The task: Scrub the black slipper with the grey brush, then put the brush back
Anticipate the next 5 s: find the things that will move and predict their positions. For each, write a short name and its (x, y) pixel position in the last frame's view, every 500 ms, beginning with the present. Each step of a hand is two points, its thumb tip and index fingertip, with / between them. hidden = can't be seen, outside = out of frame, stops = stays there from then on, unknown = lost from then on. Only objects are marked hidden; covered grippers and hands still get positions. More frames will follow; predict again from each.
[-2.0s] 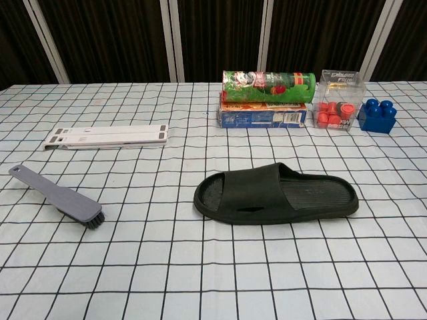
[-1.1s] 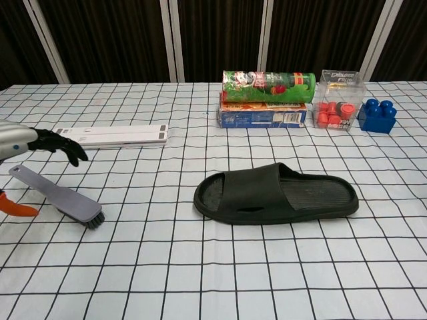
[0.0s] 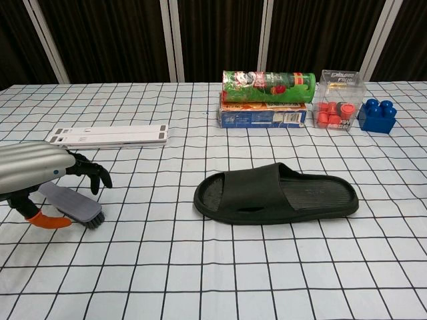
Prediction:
grey brush: (61, 197) (60, 199) (55, 201) (53, 203) (49, 204) (49, 205) (53, 183) (91, 156) (138, 142) (164, 144) (178, 149)
left robot hand: (71, 223)/(111, 187) (70, 226)/(107, 193) (73, 224)/(103, 196) (74, 223)/(97, 201) (73, 223)/(92, 203) (73, 223)/(91, 203) (80, 198)/(95, 176) (116, 168)/(128, 145) (164, 149)/(173, 128) (191, 149)/(199, 129) (206, 156)/(213, 136)
right robot hand: outside outside outside outside outside outside outside (418, 183)/(363, 139) (356, 200)/(302, 167) (300, 214)/(249, 187) (295, 207)/(245, 182)

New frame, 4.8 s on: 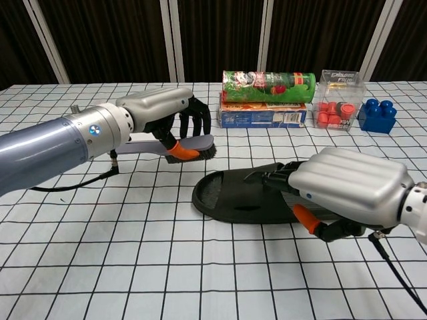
grey brush: (171, 148) (187, 152) (206, 155) (241, 156) (239, 161) (209, 162) (199, 160) (229, 159) (251, 158) (236, 157) (201, 167)
left robot hand: (199, 155)/(207, 135) (215, 159)/(223, 138) (234, 162)/(241, 141) (270, 161)/(275, 140) (270, 165)/(275, 145) (245, 167)/(250, 149) (238, 165)/(242, 149) (266, 164)/(270, 146) (287, 162)/(290, 142) (273, 160)/(277, 141) (238, 169)/(244, 151)
right robot hand: (294, 206)/(244, 181) (296, 208)/(247, 183) (298, 211)/(250, 187) (295, 219)/(245, 194) (294, 219)/(245, 194) (294, 219)/(244, 194) (295, 220)/(245, 195) stops

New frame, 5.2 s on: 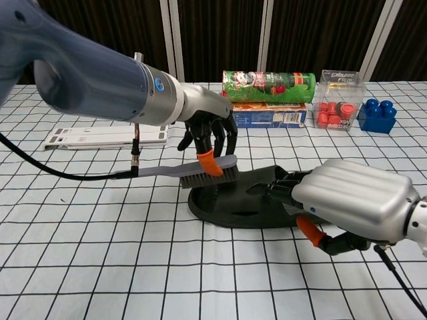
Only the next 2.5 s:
grey brush: (185, 172) (160, 152) (81, 180) (51, 190) (57, 201) (60, 202)
left robot hand: (222, 173)/(229, 155) (196, 152)/(205, 133) (114, 188)/(131, 169) (79, 202)/(96, 181) (78, 225)/(126, 169) (45, 202)/(96, 113)
right robot hand: (298, 218)/(246, 191) (321, 177)/(266, 145) (406, 154)/(354, 115) (426, 159)/(397, 117) (426, 161)/(404, 119) outside

